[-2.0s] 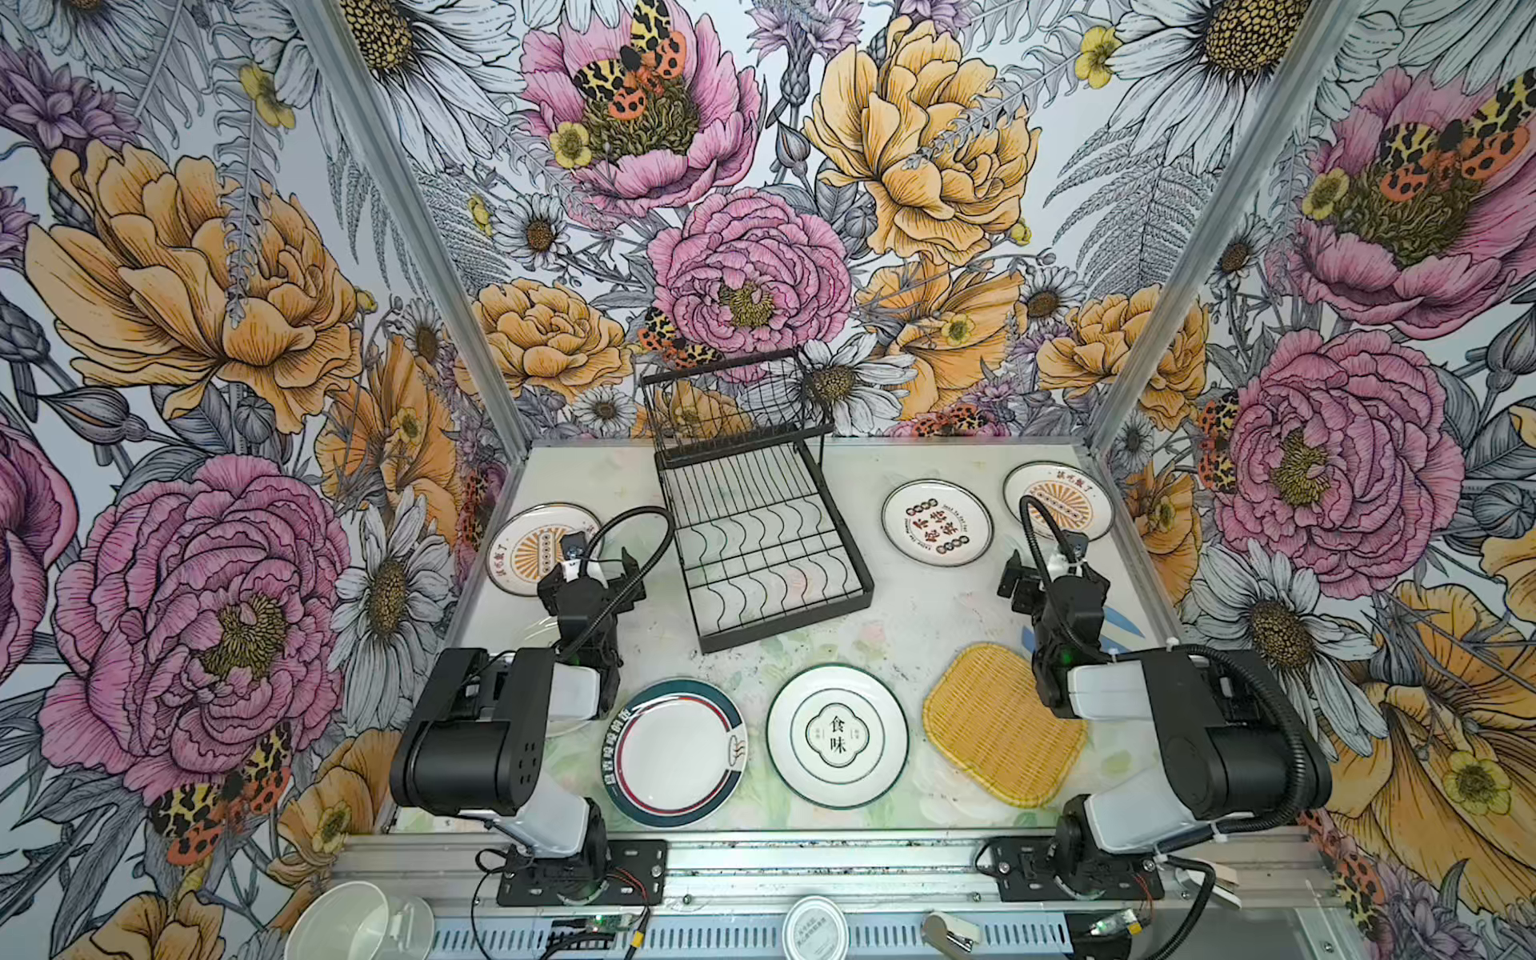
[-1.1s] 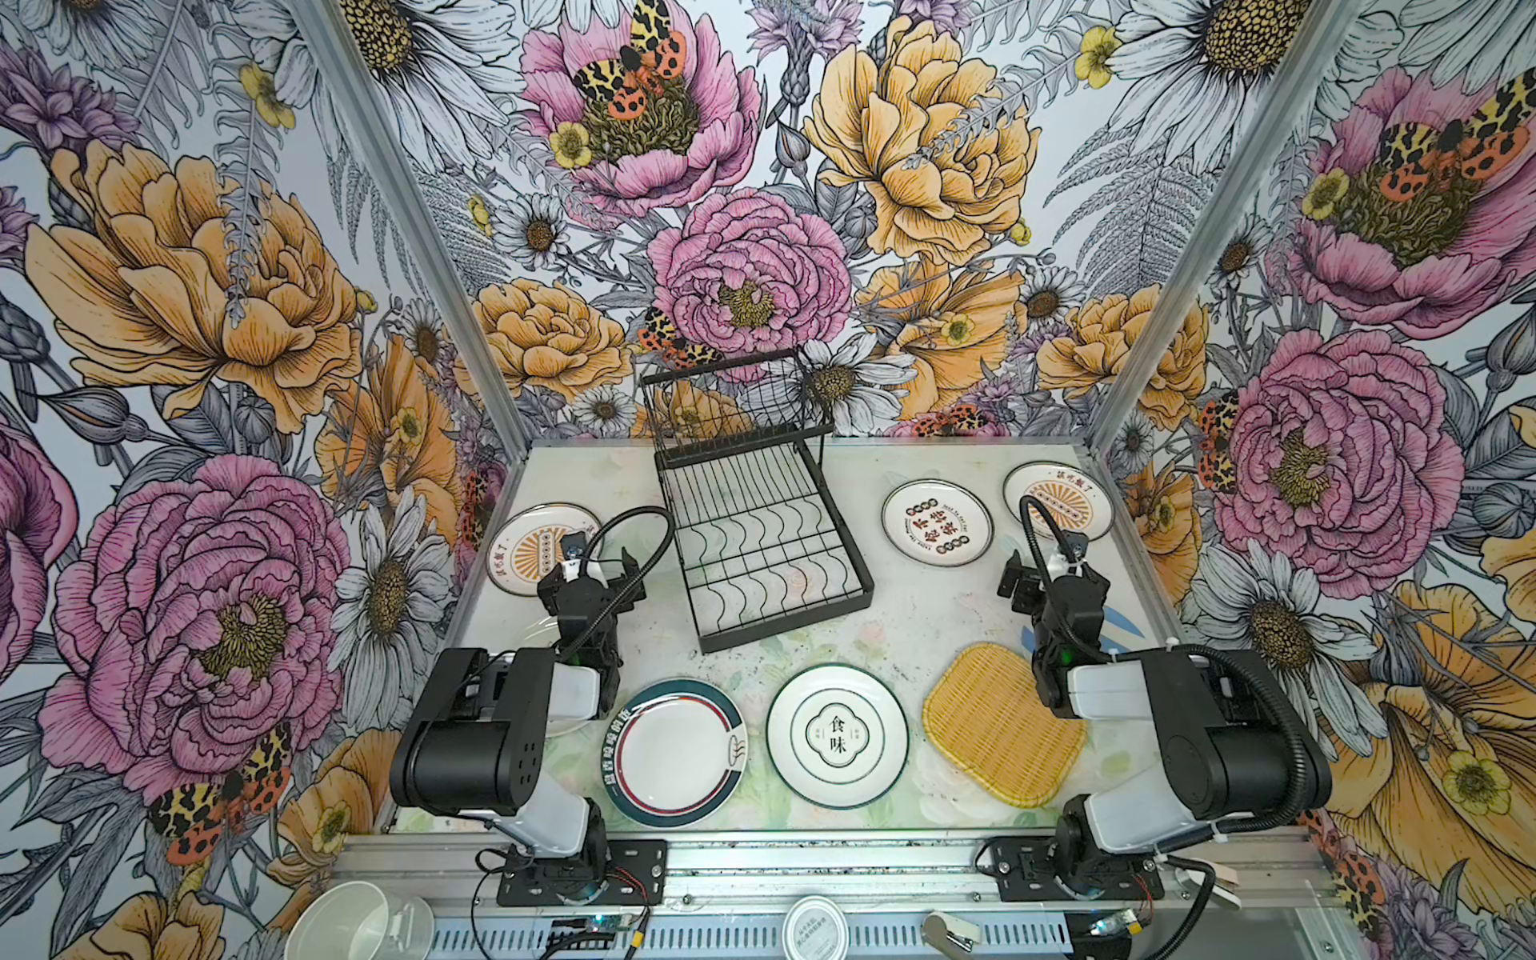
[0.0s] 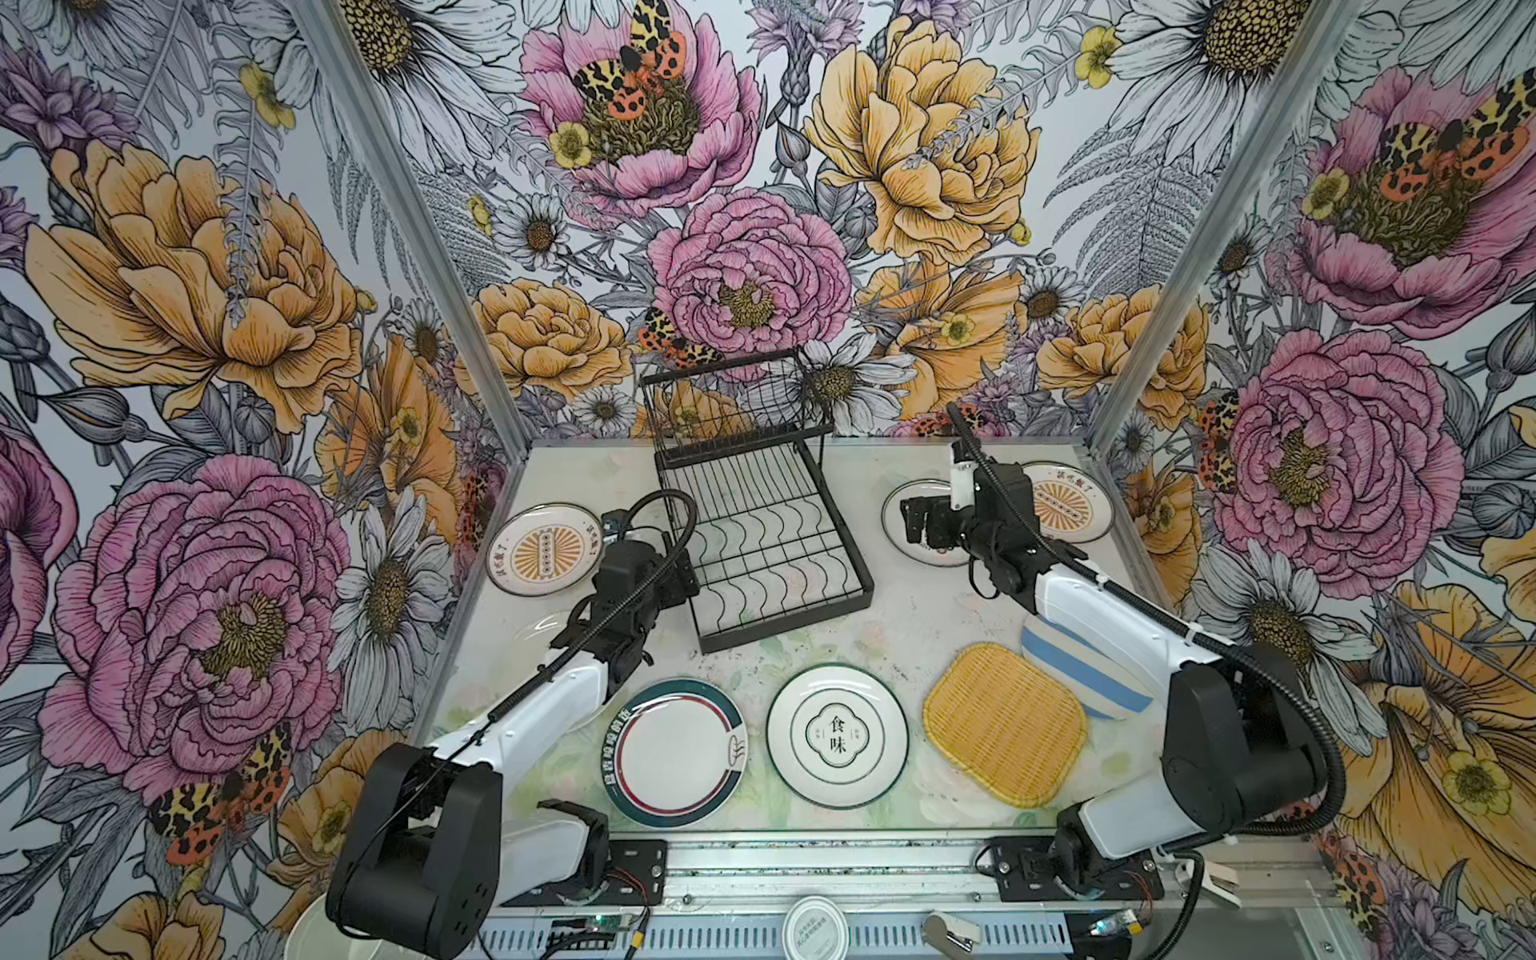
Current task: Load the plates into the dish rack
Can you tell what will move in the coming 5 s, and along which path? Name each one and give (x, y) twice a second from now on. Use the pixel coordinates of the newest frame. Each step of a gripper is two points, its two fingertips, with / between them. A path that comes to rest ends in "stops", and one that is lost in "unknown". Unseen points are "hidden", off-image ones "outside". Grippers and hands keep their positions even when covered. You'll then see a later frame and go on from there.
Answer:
left gripper: (653, 552)/(689, 559) (688, 571)/(708, 598) (691, 583)/(708, 612) (691, 586)/(708, 614) (691, 588)/(706, 617) (684, 585)/(699, 614) (683, 574)/(697, 602) (686, 561)/(701, 588) (691, 554)/(706, 581) (689, 551)/(706, 581) (677, 591)/(696, 621)
right gripper: (907, 538)/(905, 504) (858, 548)/(852, 518) (838, 557)/(835, 528) (847, 562)/(845, 533) (845, 569)/(842, 540) (839, 588)/(837, 558) (836, 599)/(834, 568) (839, 599)/(837, 570) (843, 597)/(840, 568) (848, 592)/(845, 560) (858, 619)/(856, 587)

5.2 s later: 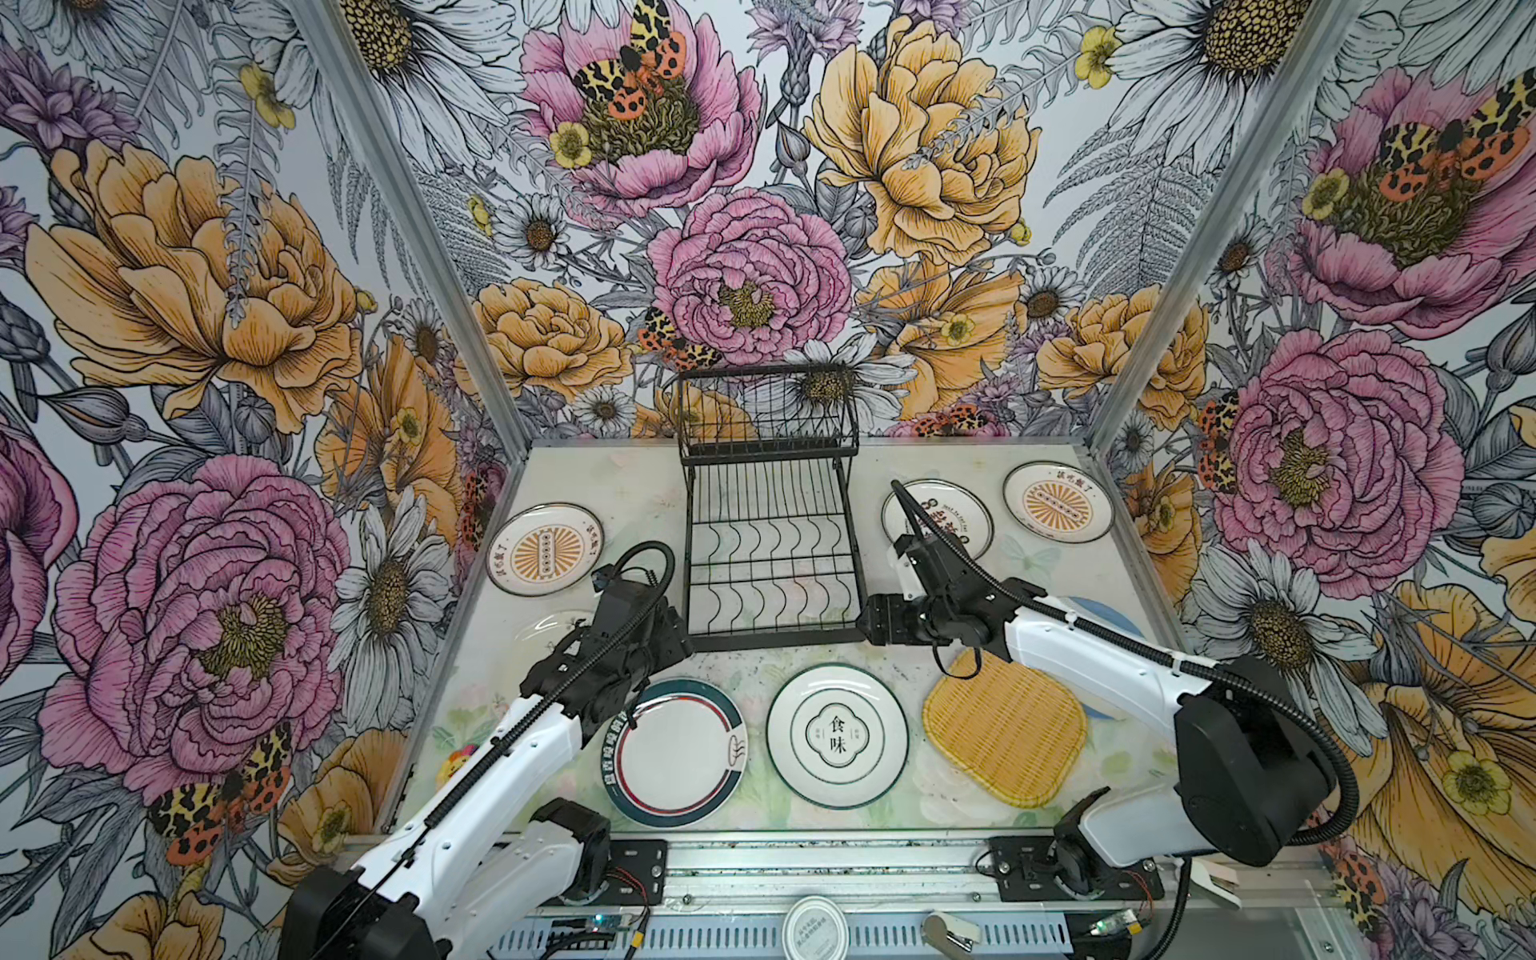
white plate with black characters: (838, 734) (838, 734) (838, 734) (838, 734) (836, 734) (824, 729) (820, 724) (828, 703) (827, 661) (832, 634) (837, 616)
left gripper: (670, 619)/(689, 648) (674, 634)/(694, 662) (686, 648)/(703, 674) (689, 648)/(706, 677) (691, 648)/(708, 677) (693, 648)/(709, 677) (700, 647)/(713, 675) (725, 637)/(730, 664) (762, 622)/(754, 647) (778, 614)/(768, 636) (790, 604)/(780, 623)
right gripper: (864, 638)/(862, 607) (871, 670)/(883, 641) (866, 689)/(881, 660) (869, 696)/(881, 669) (871, 701)/(880, 680) (869, 699)/(876, 684) (869, 694)/(875, 682) (878, 677)/(884, 665) (879, 639)/(886, 629) (878, 617)/(880, 607) (874, 604)/(871, 594)

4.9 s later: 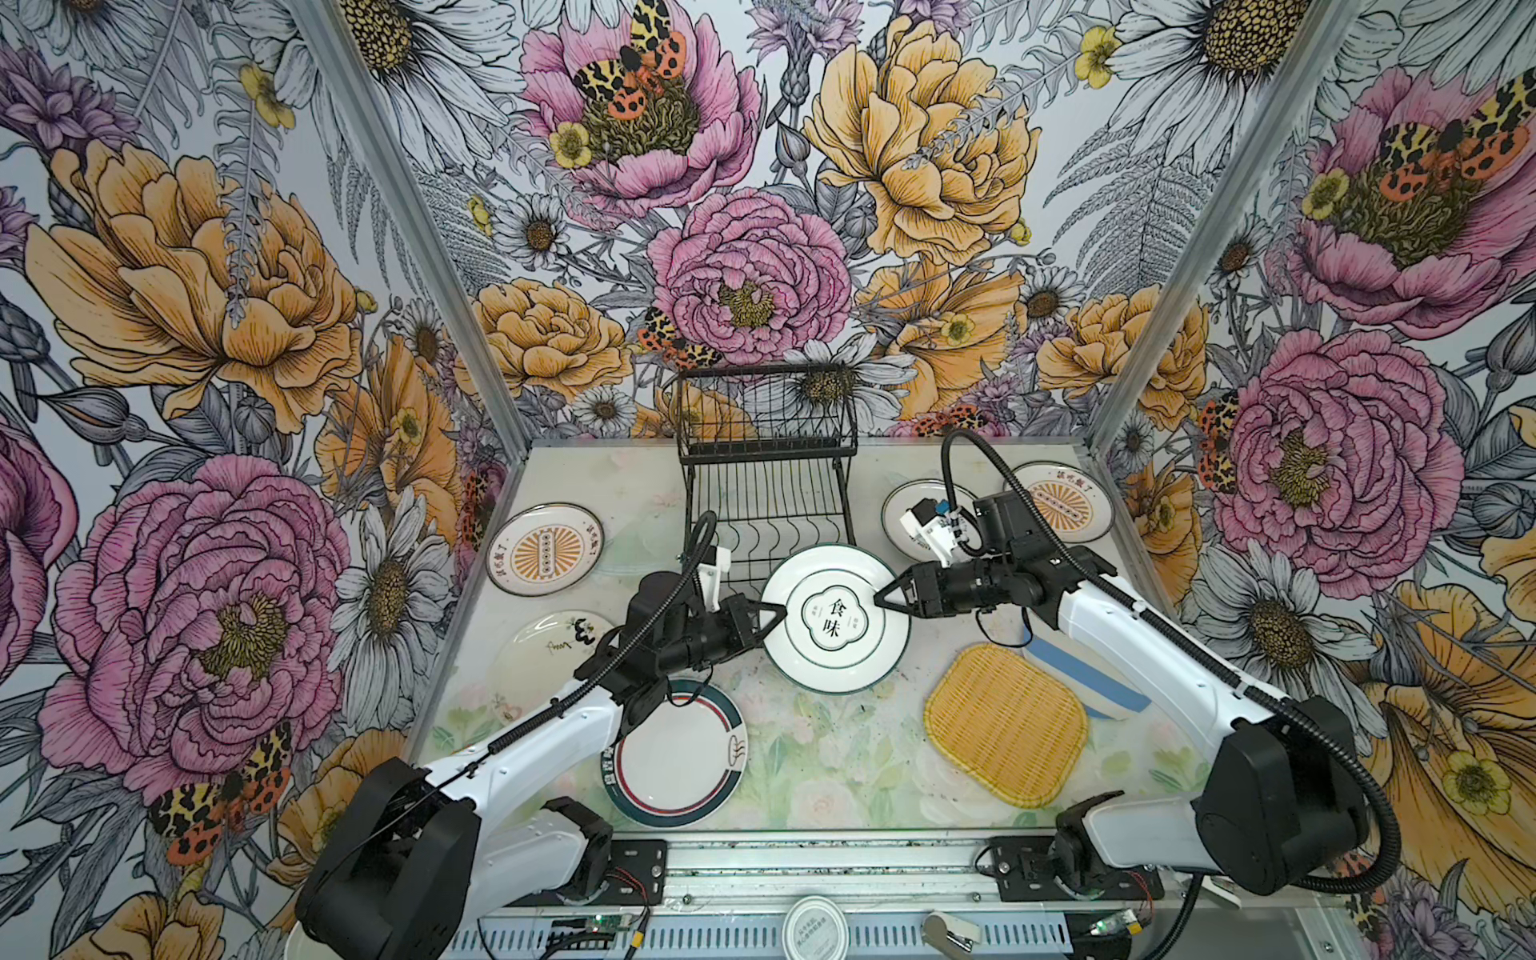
white plate with black characters: (835, 619) (845, 609) (860, 585) (884, 492) (879, 391) (849, 373) stops
left gripper: (787, 607)/(778, 626) (799, 596)/(787, 612) (789, 588)/(776, 609) (766, 584)/(748, 614) (757, 588)/(743, 618) (754, 588)/(742, 619) (753, 588)/(740, 619) (752, 588)/(737, 619) (751, 588)/(737, 619) (744, 591)/(731, 624) (709, 616)/(713, 649)
right gripper: (876, 605)/(874, 595) (870, 601)/(866, 591) (886, 579)/(880, 569) (907, 504)/(901, 489) (886, 420)/(888, 405) (843, 403)/(853, 395) (832, 404)/(845, 397) (831, 407)/(845, 400) (828, 407)/(853, 398) (821, 401)/(868, 389) (841, 473)/(861, 442)

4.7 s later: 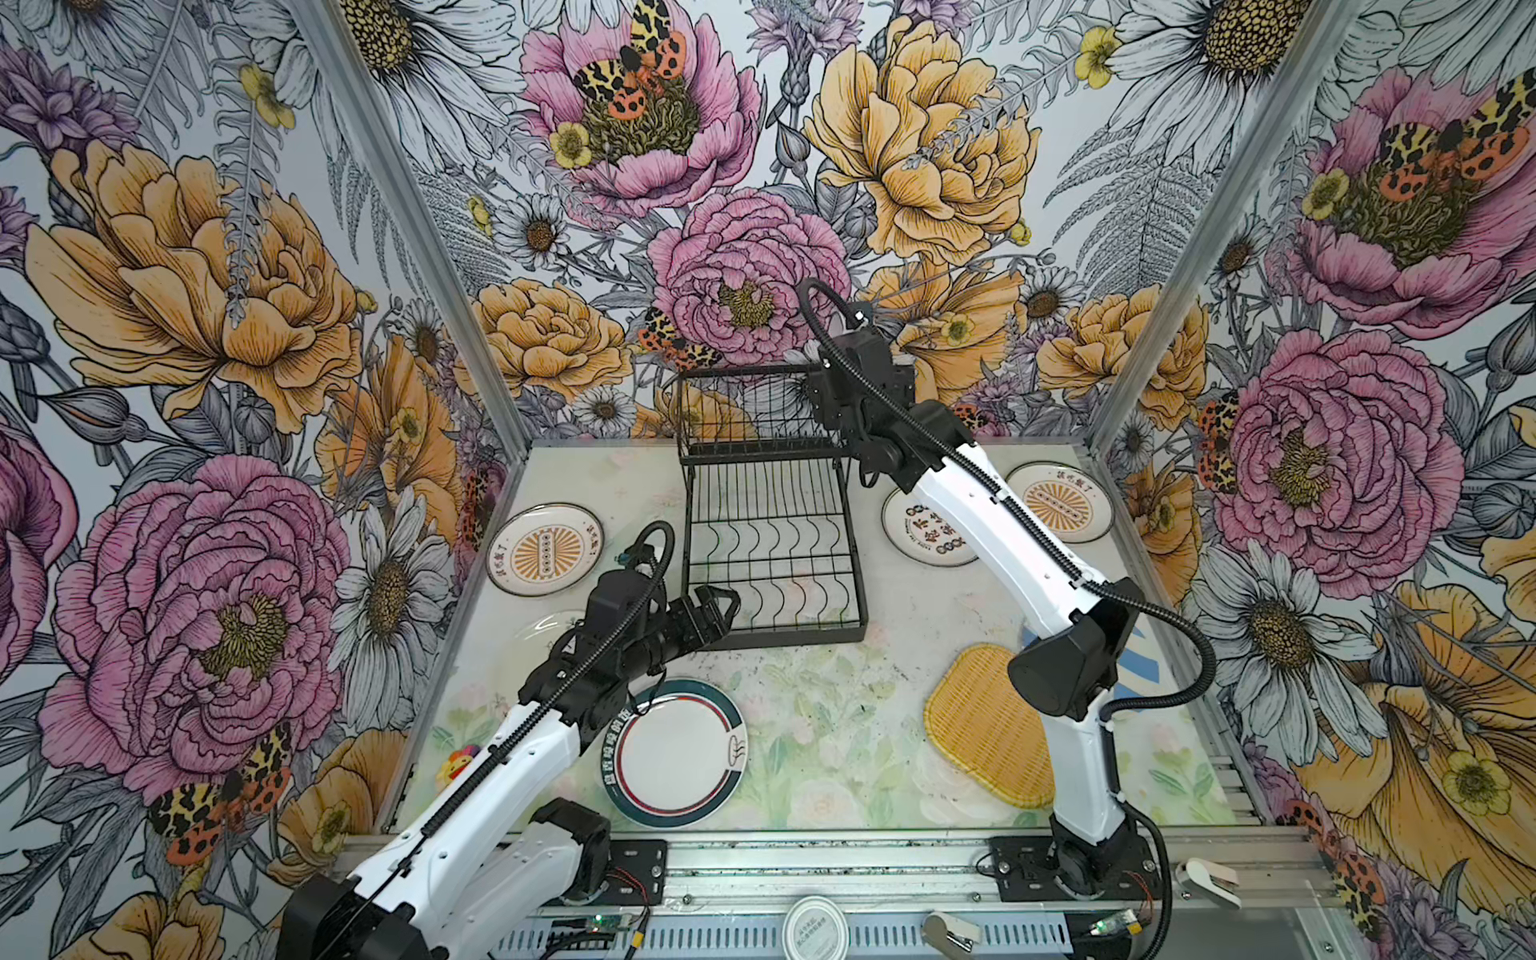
plate with green and red rim: (674, 751) (674, 751) (674, 751) (674, 751) (695, 748) (715, 744) (759, 738) (770, 737) (774, 737) (786, 726) (800, 712)
left gripper: (739, 593)/(727, 626) (689, 631)/(703, 665) (643, 655)/(660, 689) (648, 684)/(653, 715) (668, 684)/(674, 715) (689, 684)/(696, 715) (729, 670)/(738, 701) (723, 688)/(727, 718) (726, 707)/(724, 730) (730, 714)/(726, 730) (738, 707)/(732, 722)
right gripper: (818, 398)/(874, 384) (857, 523)/(852, 480) (876, 593)/(874, 552) (883, 600)/(878, 559) (884, 605)/(880, 564) (886, 610)/(881, 569) (886, 612)/(881, 573) (889, 612)/(885, 577) (883, 627)/(893, 598) (878, 633)/(895, 602) (874, 637)/(894, 605)

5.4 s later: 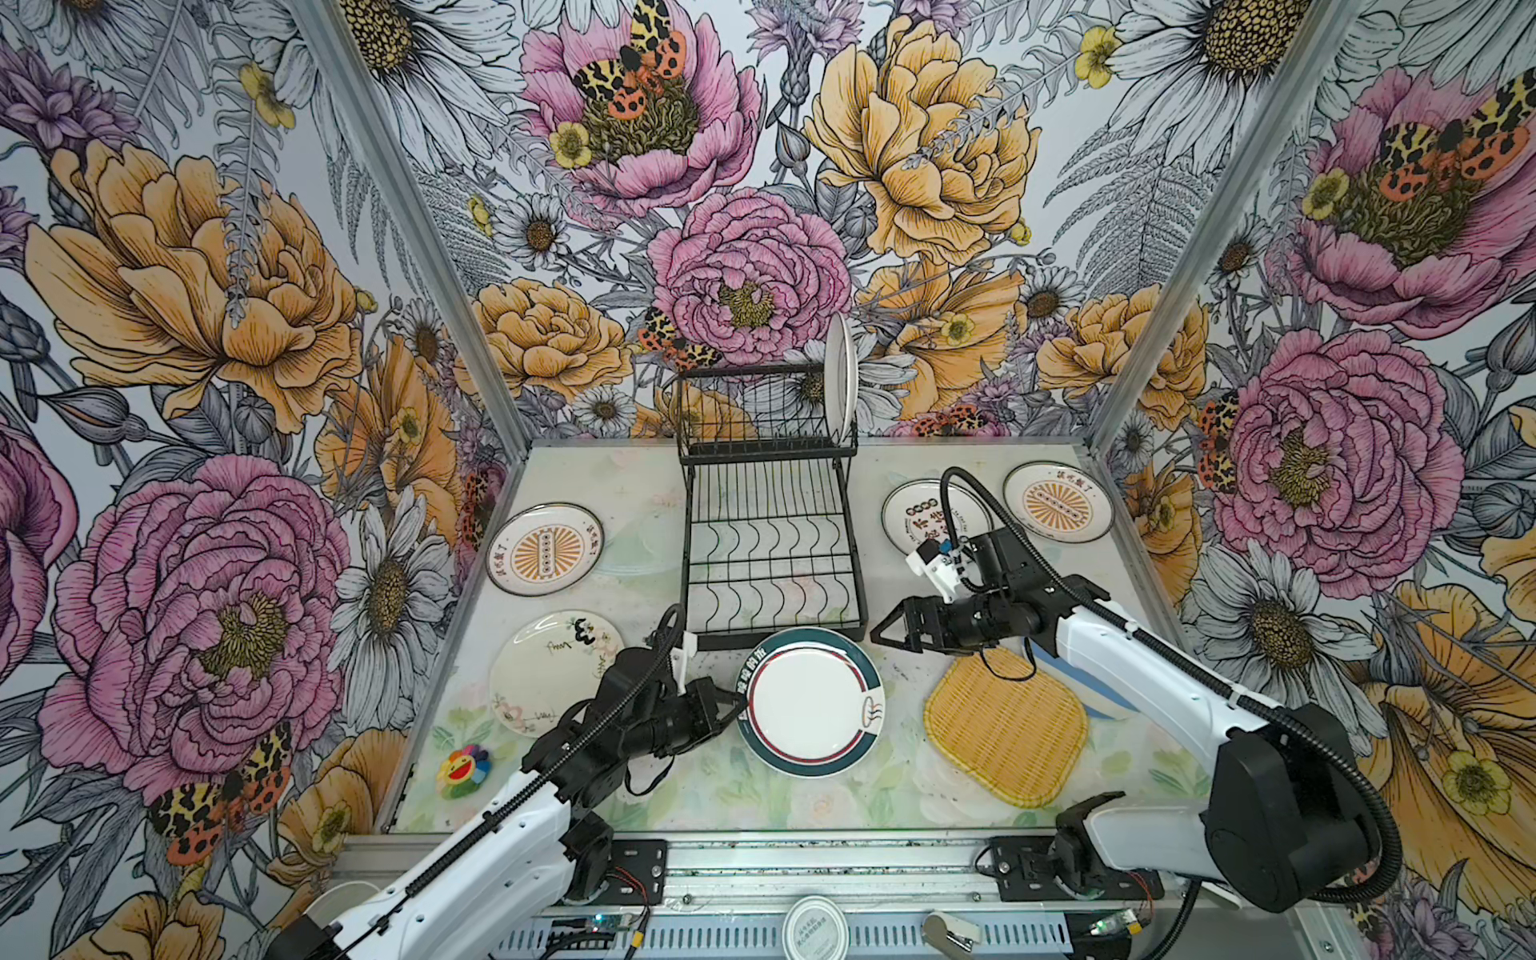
plate with green and red rim: (811, 701) (822, 665) (828, 647) (830, 643) (835, 602) (835, 496) (815, 407) (809, 383) stops
left gripper: (746, 696)/(739, 713) (757, 659)/(749, 673) (763, 639)/(756, 653) (767, 631)/(758, 648) (759, 622)/(746, 646) (744, 617)/(726, 649) stops
right gripper: (871, 641)/(893, 610) (856, 646)/(872, 620) (847, 642)/(855, 628) (850, 638)/(850, 628) (857, 600)/(855, 589) (851, 507)/(851, 493) (812, 433)/(821, 420) (800, 413)/(812, 405) stops

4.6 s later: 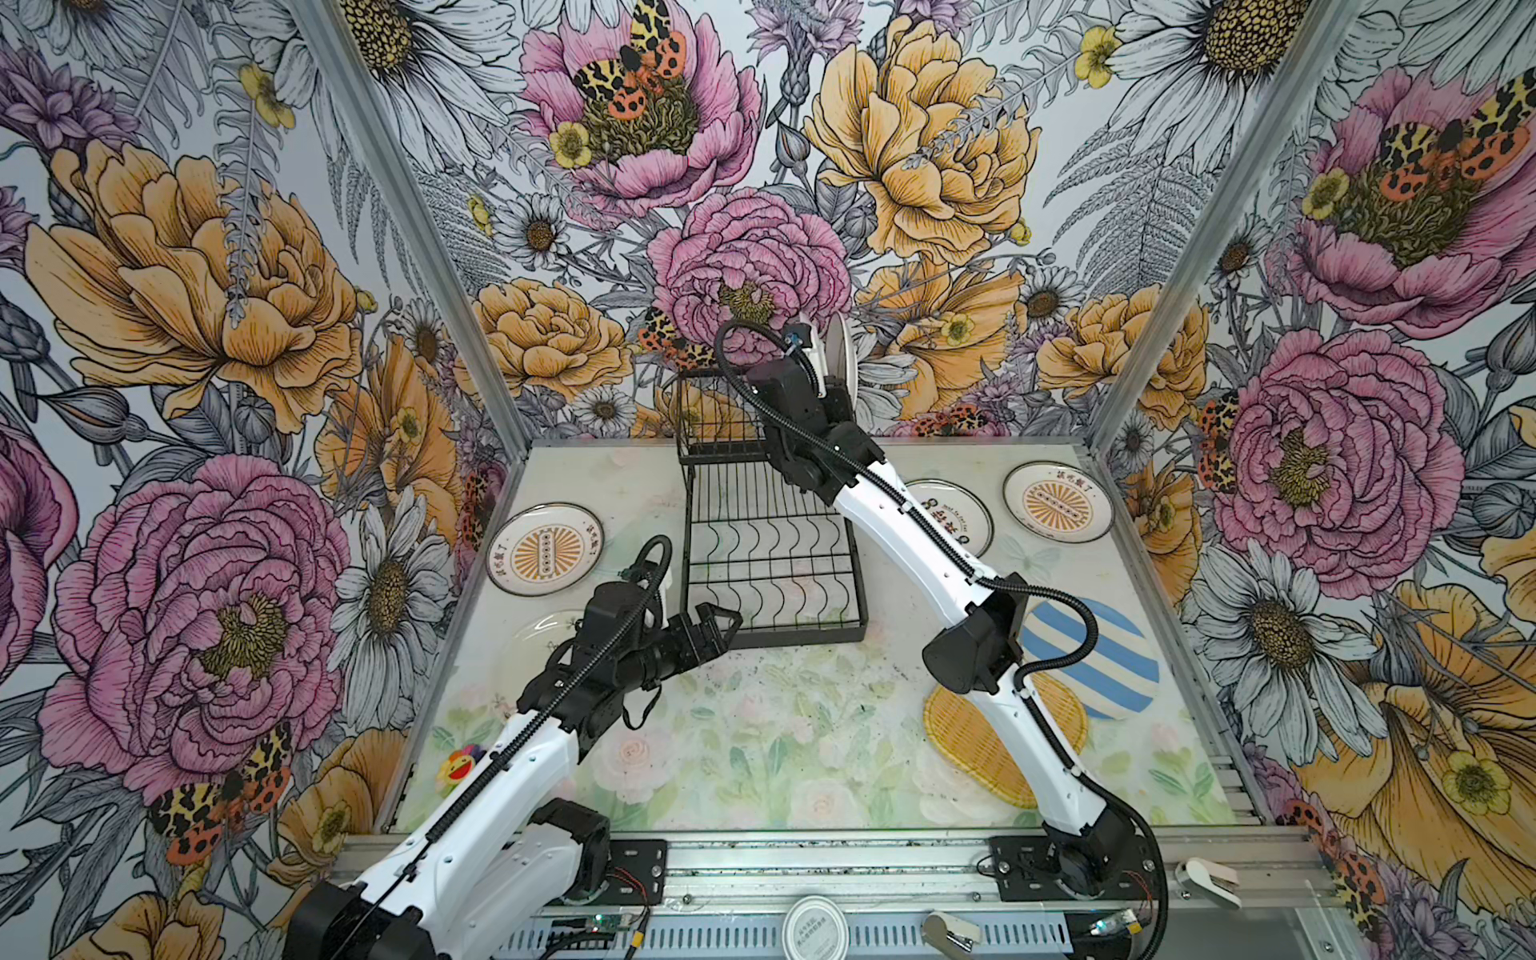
left gripper: (742, 614)/(725, 648) (742, 614)/(725, 648) (740, 614)/(725, 648) (734, 616)/(721, 648) (724, 617)/(716, 648) (722, 610)/(718, 642) (727, 603)/(724, 637) (748, 609)/(743, 644) (763, 614)/(757, 648) stops
right gripper: (804, 418)/(818, 410) (804, 418)/(820, 410) (800, 410)/(832, 401) (799, 404)/(845, 391) (799, 415)/(851, 396) (855, 500)/(882, 468) (919, 587)/(920, 541) (949, 600)/(951, 555) (962, 609)/(968, 567) (1016, 636)/(1038, 600) (1037, 646)/(1063, 612)

